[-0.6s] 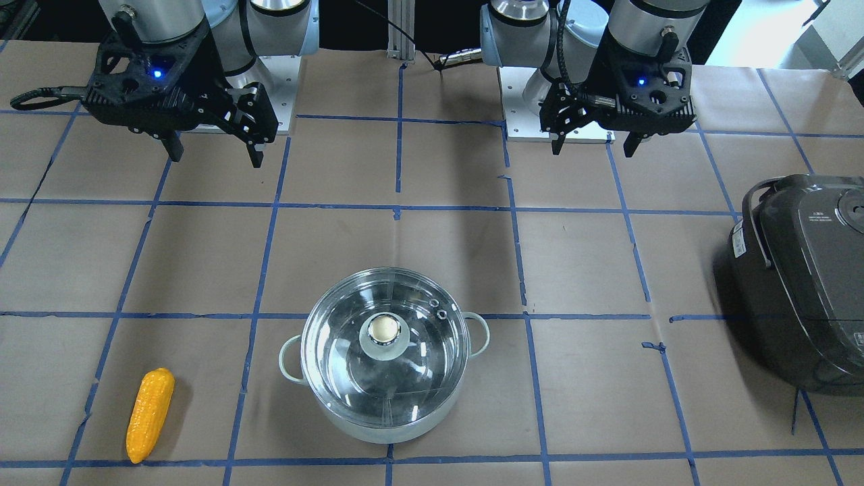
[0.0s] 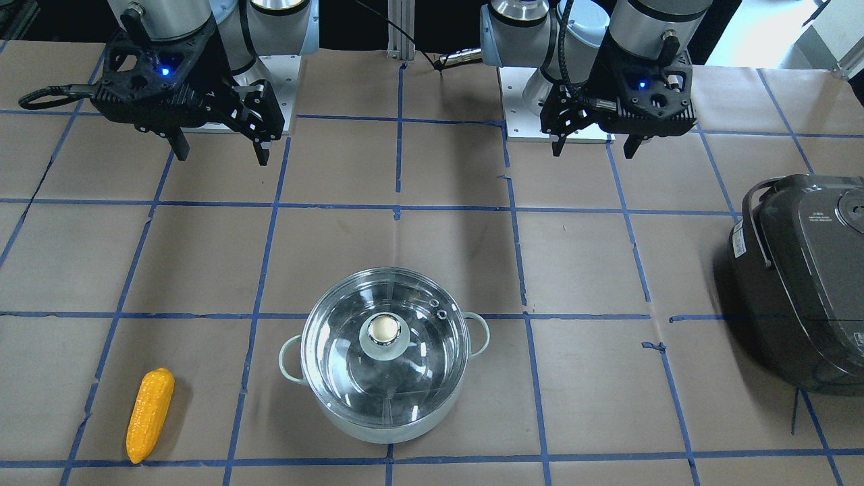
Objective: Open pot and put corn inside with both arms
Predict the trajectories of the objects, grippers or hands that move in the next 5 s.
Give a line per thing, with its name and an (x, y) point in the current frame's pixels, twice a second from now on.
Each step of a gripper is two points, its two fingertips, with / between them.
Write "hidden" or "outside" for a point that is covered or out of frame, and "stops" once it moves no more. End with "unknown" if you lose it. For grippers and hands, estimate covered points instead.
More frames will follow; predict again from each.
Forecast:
yellow corn cob: (150, 414) (150, 414) (150, 414) (150, 414) (150, 414) (152, 408) (157, 392) (258, 378) (359, 364) (387, 366) (384, 368)
glass pot lid: (385, 346) (385, 346) (385, 346) (385, 346) (385, 346) (410, 351) (470, 363) (535, 375) (600, 387) (611, 400) (608, 402)
robot's left gripper: (622, 156)/(556, 154) (621, 176)/(554, 175) (518, 252)/(450, 255) (417, 311)/(354, 317) (408, 325)/(347, 332) (394, 328)/(360, 331) (486, 333)/(448, 333) (637, 357)/(603, 356) (636, 377)/(606, 376) (628, 387)/(600, 387) (640, 388)/(598, 388)
robot's right gripper: (262, 166)/(189, 162) (232, 204)/(151, 202) (157, 318)/(82, 319) (168, 406)/(109, 407) (182, 410)/(136, 410) (169, 410)/(146, 409) (183, 385)/(157, 385) (330, 345)/(304, 348) (398, 347)/(374, 350) (399, 358)/(377, 361) (400, 354)/(358, 359)

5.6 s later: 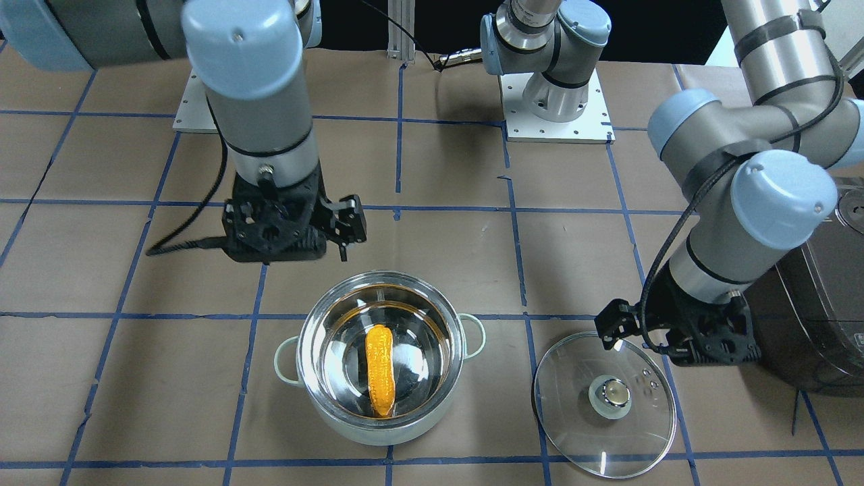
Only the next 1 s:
robot's left gripper: (664, 345)/(606, 347) (656, 238)/(590, 239) (634, 198)/(566, 197)
robot's right gripper: (343, 261)/(275, 265) (279, 173)/(214, 173) (268, 154)/(199, 151)

